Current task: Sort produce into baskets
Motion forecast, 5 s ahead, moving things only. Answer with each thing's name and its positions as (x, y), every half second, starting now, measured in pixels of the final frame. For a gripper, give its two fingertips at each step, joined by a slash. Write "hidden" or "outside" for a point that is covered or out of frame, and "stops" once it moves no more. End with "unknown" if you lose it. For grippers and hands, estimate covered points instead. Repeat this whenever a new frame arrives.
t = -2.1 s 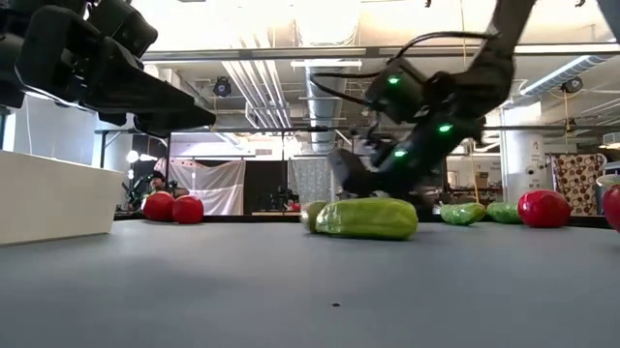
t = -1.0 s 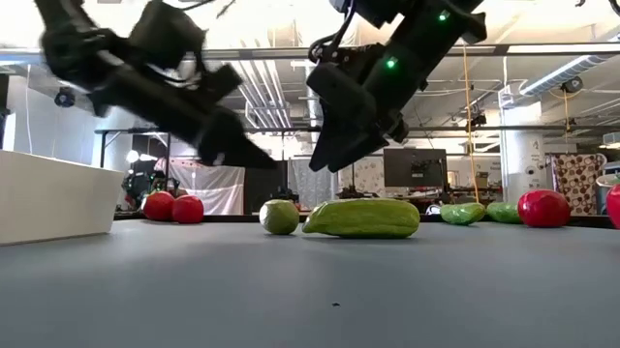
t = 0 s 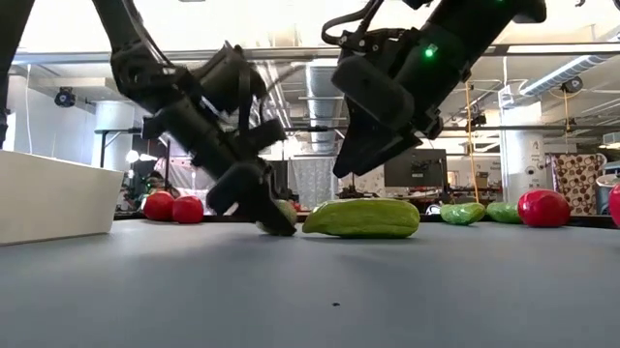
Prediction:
small green cucumber: (277, 217) (280, 217) (263, 216) (159, 136) (66, 133) hidden hidden hidden hidden hidden hidden
light green wrinkled gourd: (362, 218) (362, 218) (362, 218) (362, 218) (362, 218) (362, 218) (362, 218) (362, 218) (351, 219) stops
robot's left gripper: (296, 223)/(295, 234) (289, 234)/(289, 244) (272, 229)/(270, 236) (199, 112)/(188, 111) (69, 150)/(50, 145) (37, 197)/(12, 200) (42, 184)/(7, 191) (165, 87)/(158, 86) (196, 152)/(169, 154) (258, 180)/(249, 191) (316, 206)/(316, 215)
robot's right gripper: (340, 166)/(356, 166) (342, 169)/(358, 168) (345, 174)/(361, 172) (342, 172)/(359, 171) (339, 167)/(356, 166) (338, 167)/(356, 165) (338, 167)/(356, 166) (353, 161)/(371, 154) (361, 207)/(380, 204) (335, 191)/(353, 193) (339, 194)/(356, 194)

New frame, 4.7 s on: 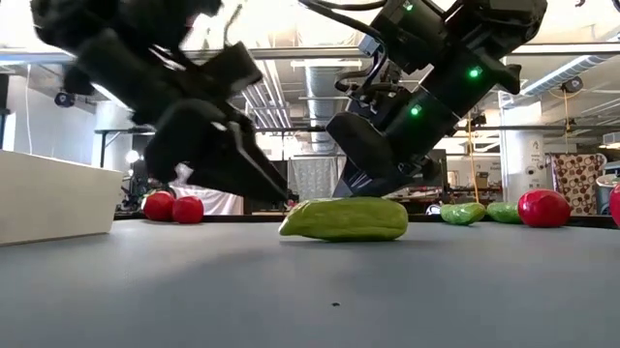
light green wrinkled gourd: (345, 219) (347, 219) (344, 220) (230, 98) hidden hidden hidden hidden hidden hidden hidden
robot's left gripper: (286, 187)/(282, 201) (333, 226)/(337, 240) (350, 235)/(355, 246) (240, 129)/(220, 132) (45, 22)/outside outside outside outside outside outside outside
robot's right gripper: (337, 193)/(355, 194) (340, 194)/(358, 194) (365, 161)/(381, 164) (378, 151)/(394, 152) (364, 141)/(385, 152) (305, 105)/(331, 146) (230, 174)/(283, 202) (179, 161)/(246, 197) (178, 162)/(244, 193) (195, 179)/(240, 181) (236, 137)/(265, 134)

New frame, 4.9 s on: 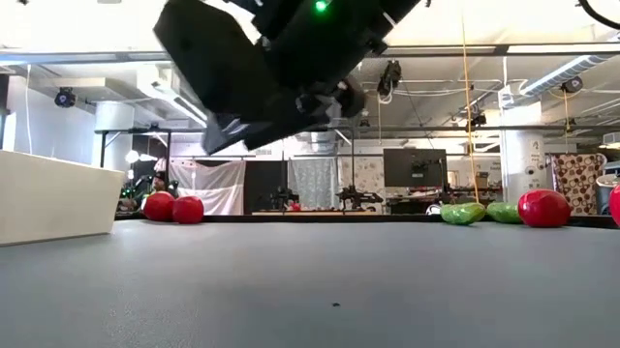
glossy green cucumber: (462, 214) (462, 214) (462, 214) (462, 214) (462, 214) (458, 214) (426, 209) (371, 197) (336, 202) (330, 219) (363, 226)
robot's left gripper: (13, 0)/outside (78, 5)/(31, 26) (128, 37)/(109, 69) (153, 52)/(150, 78) (147, 80)/(140, 106) (148, 84)/(141, 110) (153, 76)/(140, 106) (167, 135)/(156, 154) (214, 176)/(182, 176) (293, 176)/(264, 183) (341, 243)/(324, 272)
robot's right gripper: (226, 139)/(257, 137) (338, 124)/(359, 113) (434, 170)/(453, 155) (439, 206)/(462, 189) (452, 227)/(478, 212) (445, 227)/(465, 217) (418, 226)/(433, 220) (332, 187)/(346, 185) (319, 186)/(333, 189) (326, 183)/(344, 189) (345, 142)/(359, 156)

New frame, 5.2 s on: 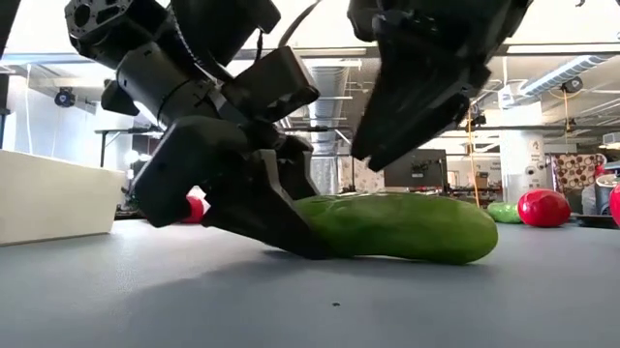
robot's left gripper: (337, 245)/(323, 266) (233, 153)/(213, 156) outside outside outside outside outside outside outside outside outside
robot's right gripper: (360, 148)/(373, 161) (382, 144)/(395, 155) (412, 122)/(420, 138) (420, 121)/(423, 133) (506, 167)/(490, 167) (439, 142)/(449, 141) (479, 141)/(491, 132) (569, 150)/(588, 136) outside outside outside

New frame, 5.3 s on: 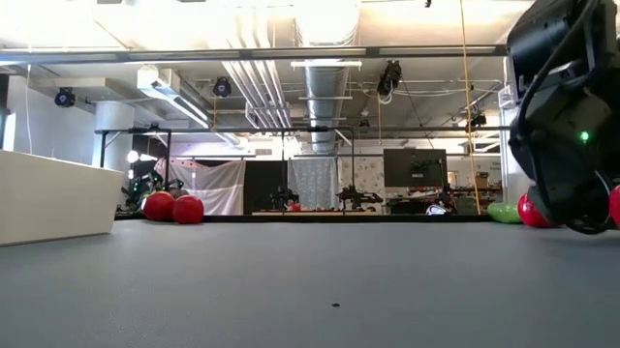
light green wrinkled gourd: hidden (581, 219) (376, 212) (255, 225) (241, 227) (264, 227) (264, 227) (264, 227) hidden hidden hidden
robot's left gripper: outside outside outside outside outside (256, 58)/(282, 75) (264, 176)/(229, 215) (277, 225)/(241, 253) (243, 242)/(223, 256) outside outside
robot's right gripper: outside (568, 227)/(594, 219) (314, 186)/(324, 184) (227, 244)/(241, 231) (308, 202)/(304, 179) (475, 107)/(428, 95) outside outside outside outside outside/(612, 102)

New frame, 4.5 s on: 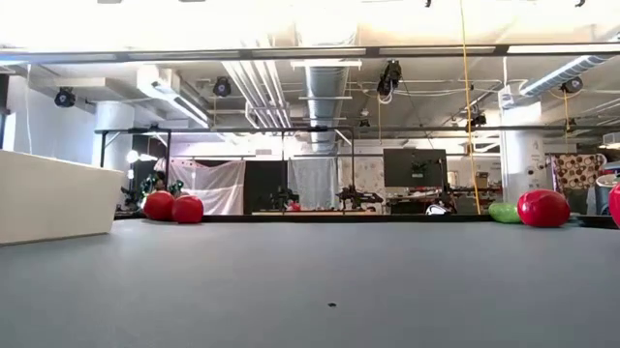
robot's left gripper: outside outside outside outside outside outside (215, 78)/(241, 78) (248, 165)/(273, 186) (216, 185)/(233, 214) (174, 205)/(194, 230) (170, 202)/(190, 226)
robot's right gripper: outside outside/(612, 102) outside/(580, 94) outside/(568, 89) (489, 34)/(469, 40) (408, 153)/(418, 133) (459, 177)/(468, 160) (482, 190)/(503, 182) (483, 196)/(506, 187) (494, 204)/(517, 196) (512, 215)/(535, 205)

